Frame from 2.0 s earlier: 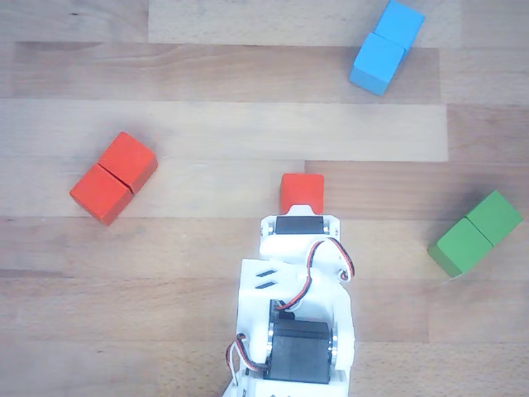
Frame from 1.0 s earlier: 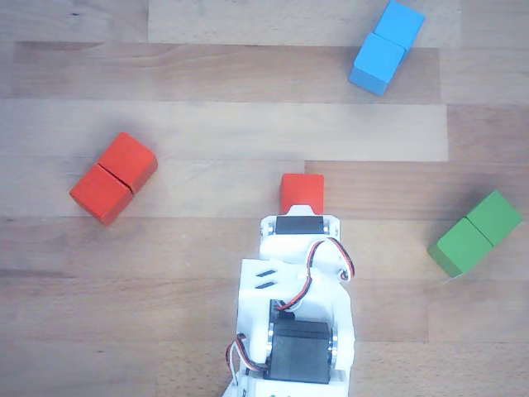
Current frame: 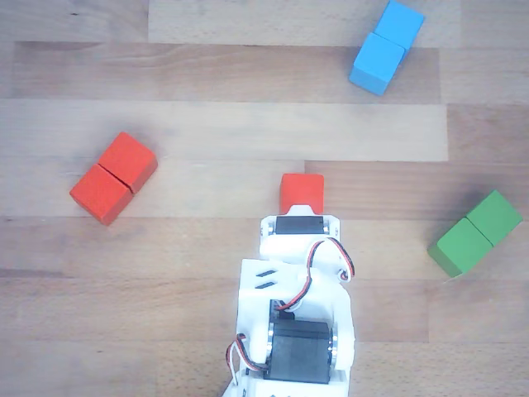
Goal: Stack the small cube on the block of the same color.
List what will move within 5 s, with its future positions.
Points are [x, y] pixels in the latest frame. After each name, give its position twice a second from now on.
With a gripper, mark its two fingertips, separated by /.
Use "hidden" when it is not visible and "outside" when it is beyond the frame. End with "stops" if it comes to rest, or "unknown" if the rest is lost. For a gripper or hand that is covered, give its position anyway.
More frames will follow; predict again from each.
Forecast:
white robot gripper: [301, 207]/[301, 217] [301, 207]/[301, 217] [310, 156]/[309, 167] [313, 157]/[312, 168] [314, 165]/[313, 177] [312, 167]/[311, 184] [303, 167]/[303, 198] [296, 166]/[298, 216] [306, 167]/[304, 218] stops

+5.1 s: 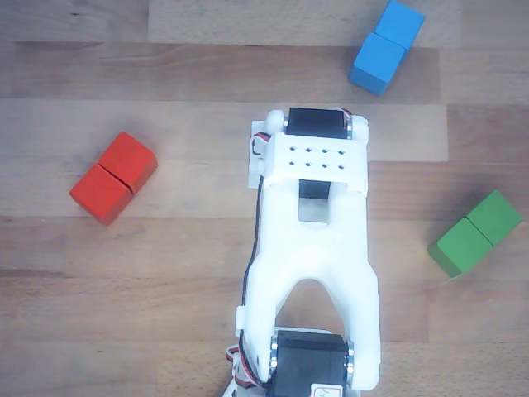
white robot gripper: [306, 169]/[303, 216] [305, 175]/[303, 215] [304, 178]/[303, 215] [304, 178]/[303, 215] [310, 140]/[310, 179] [245, 123]/[254, 160] [152, 120]/[171, 155] [103, 151]/[128, 182] [99, 147]/[123, 178] [97, 148]/[121, 178] [99, 140]/[125, 176]

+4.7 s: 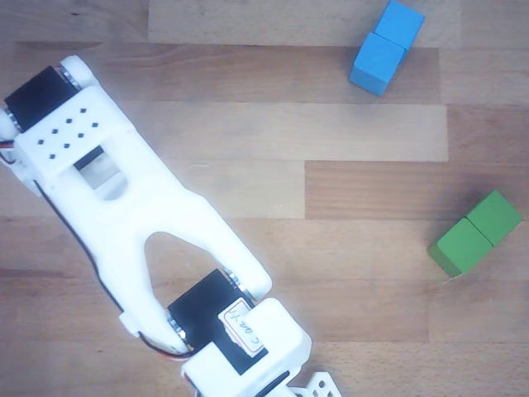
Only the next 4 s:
white robot gripper: [96, 149]/[120, 179] [101, 134]/[129, 174] [135, 115]/[158, 160] [168, 96]/[188, 146] [218, 82]/[231, 135] [293, 75]/[295, 128] [318, 119]/[317, 163] [306, 181]/[307, 206] [303, 210]/[303, 224]

